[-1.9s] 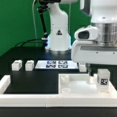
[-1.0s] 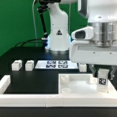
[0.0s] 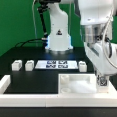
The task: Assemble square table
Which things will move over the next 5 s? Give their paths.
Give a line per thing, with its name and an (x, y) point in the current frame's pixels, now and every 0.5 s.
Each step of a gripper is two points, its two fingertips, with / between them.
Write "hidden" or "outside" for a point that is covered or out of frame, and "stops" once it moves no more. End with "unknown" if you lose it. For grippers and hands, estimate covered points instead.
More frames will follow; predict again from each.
gripper: (99, 77)/(101, 80) (98, 74)/(104, 81) (95, 74)/(112, 80) (94, 78)/(116, 79) (99, 78)/(110, 79) (98, 77)/(107, 79) (100, 78)/(106, 81) (107, 78)/(108, 82) (106, 78)/(108, 84) (99, 77)/(112, 84) (95, 78)/(116, 81)

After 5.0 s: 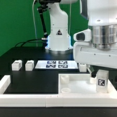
gripper: (95, 78)/(116, 81) (96, 80)/(112, 81) (100, 79)/(108, 81) (99, 79)/(105, 82) (102, 79)/(104, 83) (103, 79)/(103, 83) (103, 77)/(102, 85) (107, 70)/(106, 78) (107, 68)/(107, 75) (107, 68)/(107, 75) (106, 64)/(112, 70)

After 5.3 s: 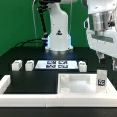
gripper: (104, 64)/(114, 69) (104, 66)/outside (96, 65)/(114, 66) (95, 66)/(113, 66) (86, 67)/(100, 65) (83, 68)/(97, 66) (77, 67)/(92, 64) (77, 66)/(92, 65) (75, 66)/(90, 66) (76, 67)/(90, 68) (79, 67)/(86, 68)

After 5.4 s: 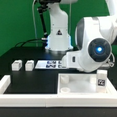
white table leg: (82, 66) (80, 61) (77, 50) (73, 55) (69, 57) (65, 59) (61, 59) (60, 64) (64, 73) (66, 77) (66, 80)
gripper: (79, 68)/(85, 68) (76, 60)/(83, 60) (73, 51)/(80, 50) (69, 55)/(77, 54) (68, 53)/(76, 52) (59, 55)/(68, 55) (56, 54)/(65, 54) (54, 60)/(64, 60) (58, 69)/(68, 69) (61, 73)/(70, 73) (60, 76)/(70, 76)

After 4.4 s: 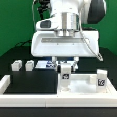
white table leg: (65, 76) (66, 80) (65, 80) (65, 79) (65, 79) (65, 79) (65, 79) (66, 79) (66, 79) stops
gripper: (60, 72)/(70, 72) (60, 75)/(70, 76) (58, 76)/(70, 76) (54, 76)/(75, 77) (54, 76)/(75, 77) (54, 71)/(76, 70) (56, 77)/(77, 75) (58, 78)/(75, 77) (62, 78)/(71, 79) (63, 78)/(69, 80) (64, 78)/(67, 81)

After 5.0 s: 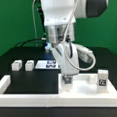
gripper: (64, 78)/(67, 81) (62, 75)/(74, 81) (59, 75)/(78, 79) (54, 78)/(76, 77) (61, 77)/(70, 78) (60, 77)/(68, 79) (59, 77)/(62, 80) (60, 76)/(60, 80) (59, 75)/(71, 80) (57, 76)/(77, 79) (58, 78)/(76, 78)

